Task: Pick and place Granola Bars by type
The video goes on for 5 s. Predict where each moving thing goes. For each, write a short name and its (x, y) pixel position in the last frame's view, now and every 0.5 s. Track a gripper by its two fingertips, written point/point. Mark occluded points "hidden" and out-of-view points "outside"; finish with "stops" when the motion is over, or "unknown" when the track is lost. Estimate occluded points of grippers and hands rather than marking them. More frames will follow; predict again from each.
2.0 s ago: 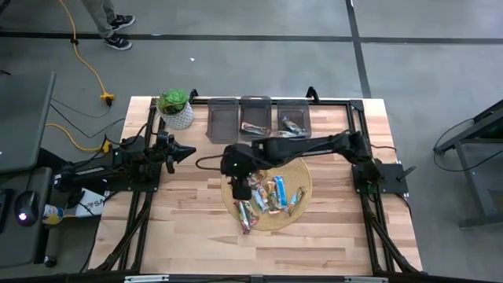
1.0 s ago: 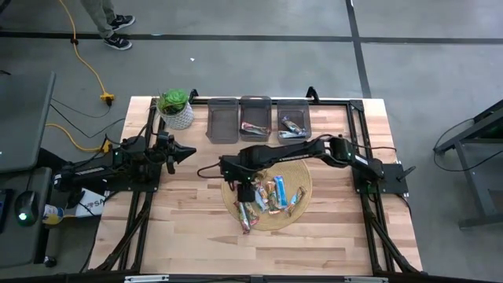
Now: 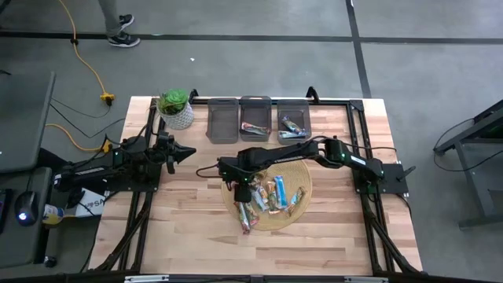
pink granola bar: hidden hidden hidden (230, 171) (227, 156) (236, 131) (254, 106) (258, 101) (256, 110) (256, 119) (256, 124)
robot's right gripper: (240, 189)/(240, 181) (240, 189)/(241, 184) (240, 189)/(240, 185) (230, 182)/(231, 179) (218, 163)/(218, 159) (228, 130)/(229, 126) (251, 111)/(252, 107) (249, 92)/(251, 89) (253, 116)/(254, 113) (251, 124)/(252, 121) (249, 126)/(249, 123)

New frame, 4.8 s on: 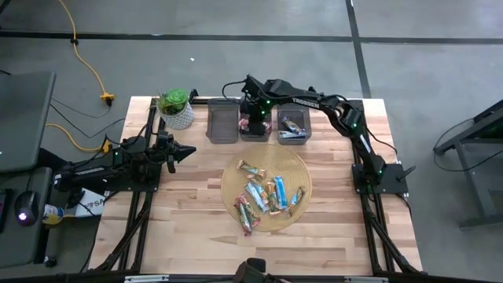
robot's right gripper: (249, 127)/(249, 124) (251, 127)/(252, 124) (250, 123)/(250, 116) (245, 140)/(244, 131) (246, 197)/(246, 186) (242, 217)/(246, 205) (238, 214)/(245, 207) (246, 211)/(253, 204) (247, 212)/(254, 205) (244, 215)/(251, 208) (247, 210)/(251, 206)

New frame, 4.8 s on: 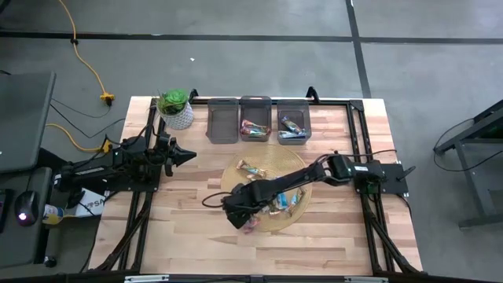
pink and green granola bar: (250, 211) (249, 211) (247, 211) (238, 201) (216, 166) (221, 118) (233, 93) (240, 101) (248, 109) (255, 116) (255, 120)
robot's right gripper: (245, 212)/(252, 206) (248, 210)/(250, 208) (244, 214)/(246, 212) (238, 203)/(240, 201) (215, 170)/(216, 168) (222, 123)/(224, 120) (235, 94)/(237, 92) (253, 84)/(254, 82) (252, 99)/(252, 97) (256, 122)/(256, 120) (254, 126)/(254, 124)

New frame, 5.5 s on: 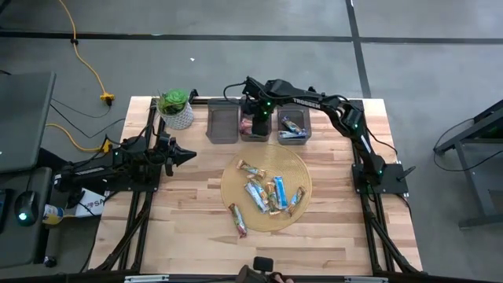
robot's right gripper: (255, 126)/(255, 121) (249, 117)/(250, 108) (252, 123)/(255, 114) (277, 137)/(280, 128) (294, 165)/(295, 155) (301, 189)/(303, 181) (301, 202)/(301, 194) (297, 206)/(292, 197) (299, 203)/(294, 194) (299, 202)/(296, 195) (298, 202)/(297, 199)

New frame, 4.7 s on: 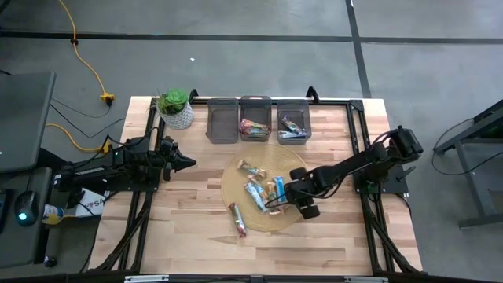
tan granola bar: hidden hidden hidden (227, 127) (211, 105) (211, 111) (220, 123) (221, 124) (221, 127) (222, 133) (222, 133)
robot's right gripper: (298, 201)/(296, 196) (294, 204)/(293, 201) (259, 193)/(259, 190) (228, 129)/(228, 126) (212, 108)/(213, 105) (211, 114)/(212, 112) (223, 130)/(224, 128) (224, 130)/(225, 128) (224, 131)/(225, 128) (216, 121)/(218, 113) (245, 146)/(248, 137)

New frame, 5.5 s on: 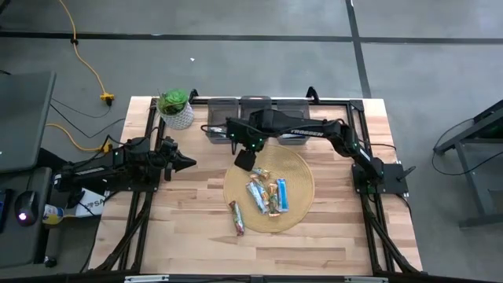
tan and white granola bar: (256, 169) (256, 169) (256, 169) (256, 169) (255, 168) hidden (213, 146) (206, 145) (210, 132) (217, 113) (223, 118)
robot's right gripper: (247, 157)/(252, 148) (255, 171)/(259, 163) (256, 176)/(261, 168) (257, 173)/(260, 168) (254, 170)/(255, 168) (238, 164)/(239, 161) (214, 152)/(214, 148) (209, 151)/(209, 147) (212, 143)/(212, 140) (216, 113)/(217, 111) (224, 123)/(224, 120)

